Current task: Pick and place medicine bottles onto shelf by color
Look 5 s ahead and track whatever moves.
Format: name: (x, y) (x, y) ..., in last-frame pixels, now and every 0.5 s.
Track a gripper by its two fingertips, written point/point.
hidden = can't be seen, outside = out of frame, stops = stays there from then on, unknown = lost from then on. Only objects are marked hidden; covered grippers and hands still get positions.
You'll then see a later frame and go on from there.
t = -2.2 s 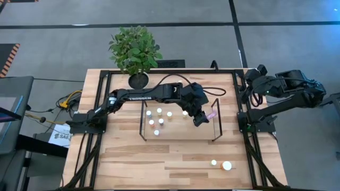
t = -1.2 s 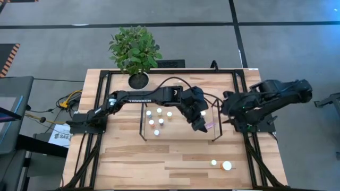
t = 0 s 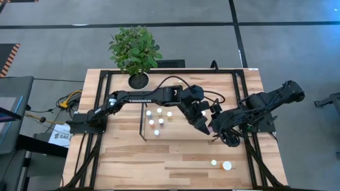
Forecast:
pink bottle with white cap: (211, 129) (211, 130) (214, 129) (222, 121) (229, 109) (227, 104) (225, 99) (226, 99) (228, 101) hidden hidden
robot's left gripper: (207, 133)/(208, 134) (206, 134)/(207, 135) (207, 130)/(210, 133) (213, 111)/(217, 115) (223, 99)/(226, 104) (222, 98)/(226, 103) (222, 99)/(226, 103) (223, 100)/(225, 102) (223, 101)/(225, 102) (208, 120)/(209, 121) (179, 125)/(181, 128)
robot's right gripper: (213, 137)/(208, 127) (212, 134)/(210, 129) (214, 133)/(212, 129) (228, 125)/(226, 121) (234, 112)/(234, 108) (228, 108)/(229, 103) (225, 104)/(225, 100) (224, 104)/(224, 100) (225, 109)/(226, 100) (236, 101)/(236, 91) (239, 100)/(239, 90)

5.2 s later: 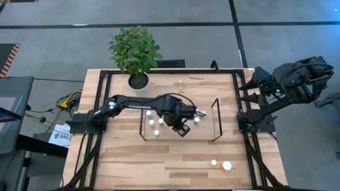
robot's left gripper: (173, 126)/(176, 128) (168, 128)/(171, 131) (167, 129)/(170, 132) (168, 130)/(171, 133) (166, 132)/(171, 136) (170, 126)/(174, 131) (177, 115)/(183, 119) (176, 104)/(182, 108) (167, 104)/(172, 108) (156, 107)/(159, 113) (147, 101)/(151, 107)
robot's right gripper: (239, 100)/(239, 90) (239, 100)/(239, 90) (239, 100)/(239, 90) (239, 100)/(239, 90) (239, 100)/(239, 90) (239, 100)/(239, 90) (235, 88)/(238, 78) (214, 78)/(221, 71) (188, 85)/(194, 80) (177, 87)/(184, 85) (176, 89)/(183, 88)

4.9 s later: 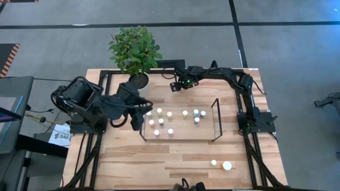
yellow bottle with white cap: hidden hidden hidden hidden hidden (199, 111) (197, 114) (187, 115) (183, 117) (183, 118) (184, 120)
robot's left gripper: (149, 103)/(152, 109) (144, 95)/(147, 100) (143, 94)/(147, 100) (143, 92)/(147, 98) (156, 96)/(160, 102) (177, 105)/(183, 111) (183, 111)/(188, 113) (182, 115)/(188, 117) (181, 118)/(186, 120) (183, 120)/(185, 121) (182, 122)/(184, 123)
robot's right gripper: (176, 89)/(183, 87) (178, 87)/(184, 86) (182, 87)/(186, 86) (185, 88)/(188, 86) (191, 92)/(193, 89) (205, 112)/(205, 107) (204, 116)/(203, 111) (191, 119)/(191, 114) (187, 120)/(187, 115) (188, 122)/(188, 117) (201, 122)/(201, 112)

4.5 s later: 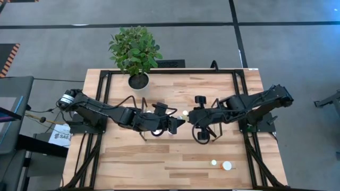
robot's left gripper: (183, 120)/(185, 121) (182, 122)/(184, 123) (190, 139)/(193, 140) (182, 131)/(184, 132) (172, 122)/(175, 124) (168, 123)/(170, 126) (167, 122)/(168, 125) (166, 121)/(167, 124) (164, 122)/(165, 126) (163, 122)/(165, 126) (163, 119)/(165, 124)
robot's right gripper: (188, 122)/(188, 117) (201, 122)/(201, 112) (219, 122)/(219, 112) (224, 125)/(224, 115) (224, 125)/(223, 114) (223, 125)/(222, 115) (213, 130)/(213, 120) (209, 118)/(211, 109) (203, 114)/(205, 105) (200, 112)/(202, 103) (196, 111)/(199, 103)

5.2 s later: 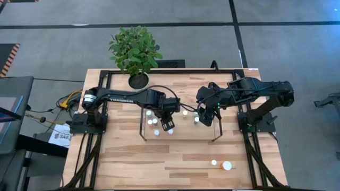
robot's left gripper: (166, 115)/(168, 120) (172, 108)/(175, 112) (171, 104)/(174, 108) (173, 110)/(177, 113) (186, 124)/(190, 128) (184, 150)/(186, 156) (179, 156)/(181, 164) (180, 145)/(183, 152) (182, 142)/(185, 148) (179, 140)/(181, 146) (178, 139)/(181, 145)
robot's right gripper: (194, 111)/(197, 103) (192, 111)/(195, 102) (193, 119)/(194, 110) (224, 139)/(222, 130) (244, 159)/(243, 149) (240, 165)/(243, 156) (238, 173)/(240, 163) (237, 156)/(242, 148) (228, 166)/(232, 159) (225, 170)/(232, 162) (223, 171)/(229, 163)

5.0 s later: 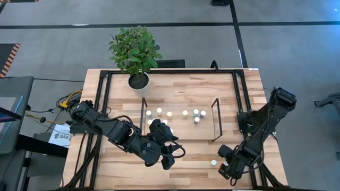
large orange bottle with white cap: (226, 166) (226, 166) hidden (219, 162) hidden hidden hidden hidden hidden hidden hidden
robot's right gripper: (223, 171)/(229, 163) (222, 173)/(228, 164) (222, 170)/(226, 165) (222, 171)/(226, 164) (206, 153)/(209, 146) (206, 142)/(206, 133) (203, 136)/(202, 128) (197, 135)/(197, 126) (192, 135)/(192, 127) (187, 131)/(188, 123) (185, 129)/(186, 120)

